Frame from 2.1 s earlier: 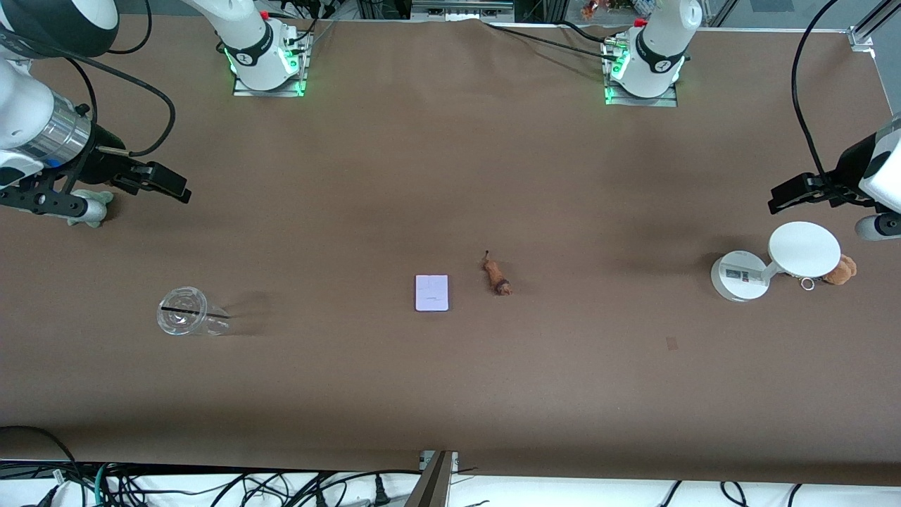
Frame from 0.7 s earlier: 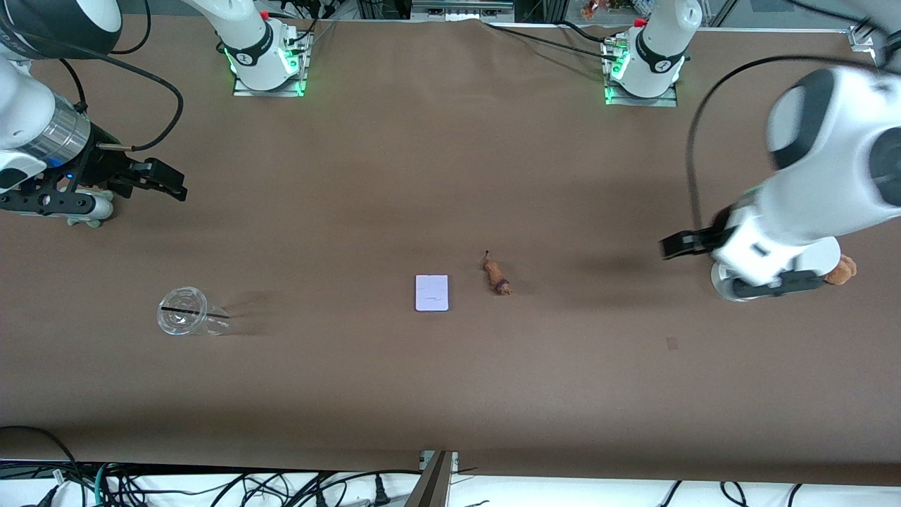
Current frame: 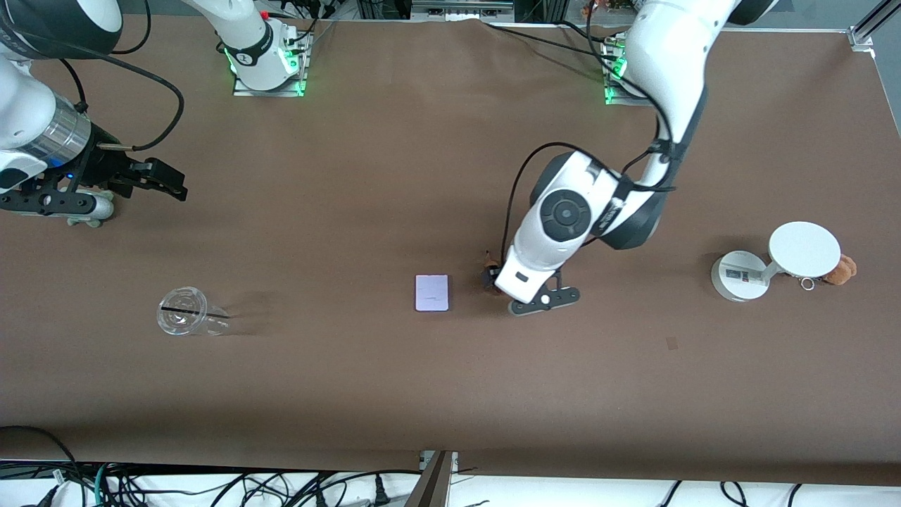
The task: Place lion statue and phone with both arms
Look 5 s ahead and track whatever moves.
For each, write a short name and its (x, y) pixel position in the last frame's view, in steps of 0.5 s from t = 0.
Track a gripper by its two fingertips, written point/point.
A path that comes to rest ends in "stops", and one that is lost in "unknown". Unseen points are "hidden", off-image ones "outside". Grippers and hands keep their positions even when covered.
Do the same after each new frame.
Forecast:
brown lion statue: (496, 275) hidden hidden hidden hidden hidden hidden hidden (695, 277) stops
robot's left gripper: (495, 284)/(535, 275) (478, 281)/(516, 273) (475, 283)/(511, 274) (486, 282)/(503, 277) (551, 301)/(563, 298) (621, 314)/(633, 313) (688, 297)/(700, 297) (694, 283)/(705, 283) (693, 281)/(709, 280) (709, 274)/(753, 274) (776, 255)/(833, 253)
robot's right gripper: (133, 193)/(182, 196) (133, 193)/(182, 196) (133, 194)/(183, 196) (134, 194)/(184, 197) (137, 195)/(186, 198) (151, 200)/(200, 201) (286, 248)/(330, 254) (374, 292)/(415, 299) (408, 296)/(446, 299) (410, 298)/(448, 299) (418, 296)/(455, 296)

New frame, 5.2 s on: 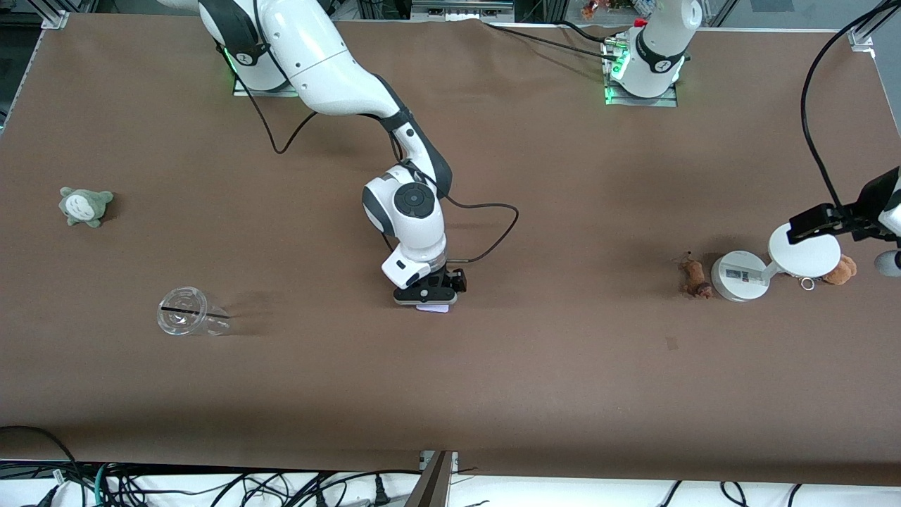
lavender folded phone: (434, 296) (434, 296) (419, 303) (361, 318) (292, 327) (267, 323) stops
robot's left gripper: (791, 239)/(851, 236) (803, 210)/(862, 206) (789, 190)/(847, 187) (783, 190)/(841, 187) (783, 191)/(841, 188) (783, 193)/(841, 189) (784, 193)/(841, 190) (788, 193)/(845, 189) stops
robot's right gripper: (416, 297)/(453, 297) (416, 297)/(453, 297) (416, 301)/(448, 300) (346, 320)/(380, 317) (259, 329)/(293, 322) (251, 327)/(283, 321) (247, 325)/(284, 319) (220, 306)/(260, 304) (178, 249)/(221, 249) (112, 192)/(162, 192) (111, 186)/(163, 184)

